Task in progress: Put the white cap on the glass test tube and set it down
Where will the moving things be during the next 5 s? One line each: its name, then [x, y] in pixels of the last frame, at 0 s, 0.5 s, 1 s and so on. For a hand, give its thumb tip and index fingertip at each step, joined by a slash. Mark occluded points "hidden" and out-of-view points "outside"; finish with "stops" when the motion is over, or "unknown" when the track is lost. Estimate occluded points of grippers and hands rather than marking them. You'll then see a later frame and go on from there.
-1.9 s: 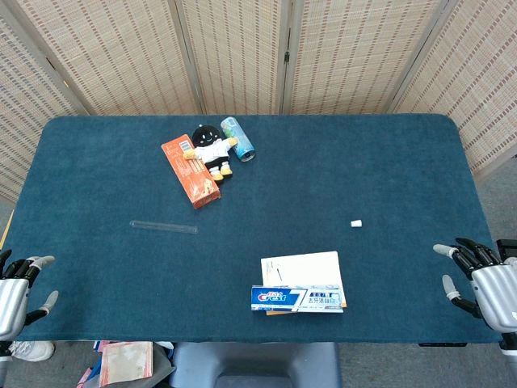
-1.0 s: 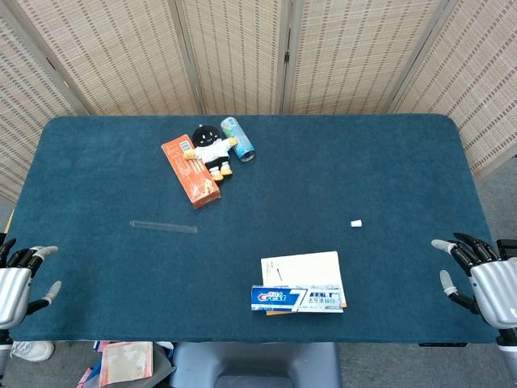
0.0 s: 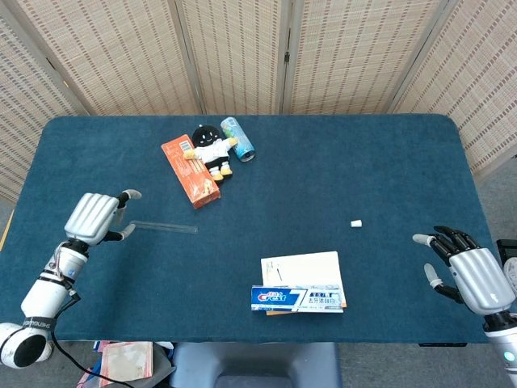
glass test tube: [164, 227] [164, 227] [164, 227] [164, 227] [164, 227] [163, 227] [163, 227] [159, 225] [154, 226] [148, 232] [146, 235]
left robot hand: [133, 226]/[141, 196] [162, 226]/[168, 205] [171, 230]/[175, 213] [171, 233]/[174, 218] [172, 233]/[174, 221] [171, 232]/[174, 222] [170, 232]/[173, 223] [167, 229]/[169, 220] [162, 232]/[163, 222] [156, 237]/[158, 227] [155, 240]/[156, 231]
right robot hand: [427, 265]/[414, 238] [424, 264]/[410, 237] [426, 264]/[412, 237] [428, 264]/[415, 236] [429, 264]/[417, 236] [431, 264]/[419, 236] [432, 264]/[420, 236] [434, 263]/[422, 236] [431, 251]/[414, 230] [408, 233]/[390, 221] [387, 226]/[373, 220]

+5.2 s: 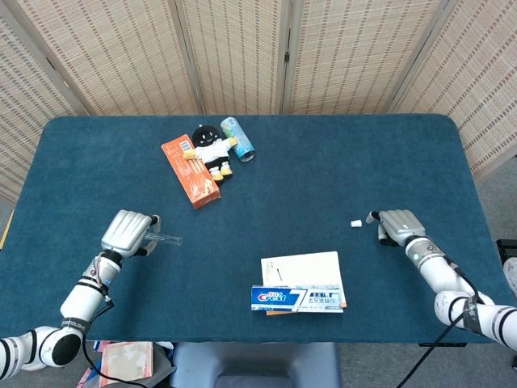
right robot hand: [380, 226]/[368, 221] [373, 226]/[361, 224] [364, 226]/[353, 226] [365, 224]/[352, 220] [373, 223]/[360, 207] [368, 235]/[357, 190] [357, 226]/[352, 208] [351, 229]/[347, 214] [350, 228]/[347, 217] [348, 227]/[346, 217] [346, 226]/[345, 217]

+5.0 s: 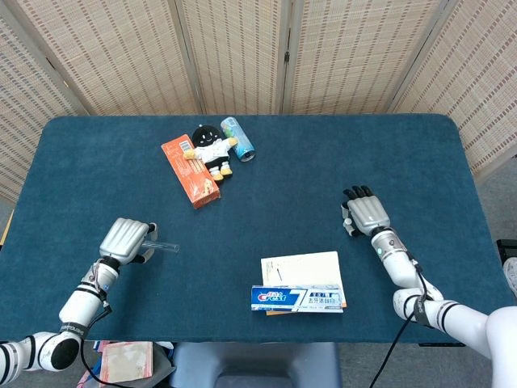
glass test tube: [144, 243] [143, 240] [160, 233] [182, 232] [200, 233] [209, 234] stops
small white cap: [347, 222] [343, 219] [319, 210] [287, 212] [262, 219] [250, 222] [246, 224] [245, 225] stops
left robot hand: [153, 248]/[153, 240] [152, 245]/[153, 236] [171, 238]/[172, 228] [194, 235]/[195, 224] [211, 236]/[211, 224] [219, 237]/[219, 226] [221, 238]/[221, 227] stops
right robot hand: [346, 226]/[345, 217] [342, 222]/[341, 214] [320, 214]/[318, 204] [290, 218]/[285, 207] [265, 225]/[259, 213] [252, 228]/[246, 216] [248, 230]/[242, 218] [247, 231]/[241, 220] [246, 232]/[240, 221] stops

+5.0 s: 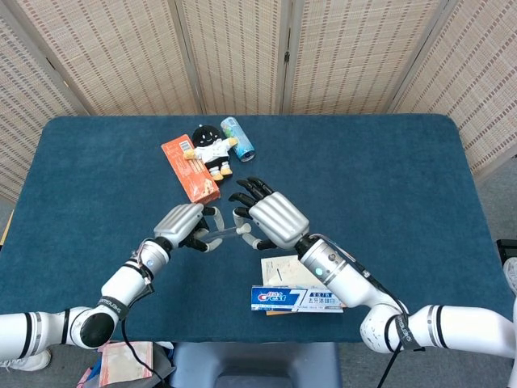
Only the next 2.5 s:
glass test tube: [212, 235] [204, 233] [201, 230] [201, 230] [204, 227] [204, 226]
left robot hand: [221, 240]/[221, 230] [211, 238]/[212, 227] [208, 235]/[209, 226] [209, 236]/[212, 226] [196, 232]/[200, 216] [137, 228]/[139, 207]
right robot hand: [244, 235]/[239, 224] [264, 243]/[237, 184] [294, 229]/[276, 167] [306, 225]/[292, 163] [323, 222]/[311, 161] [371, 224]/[361, 176]

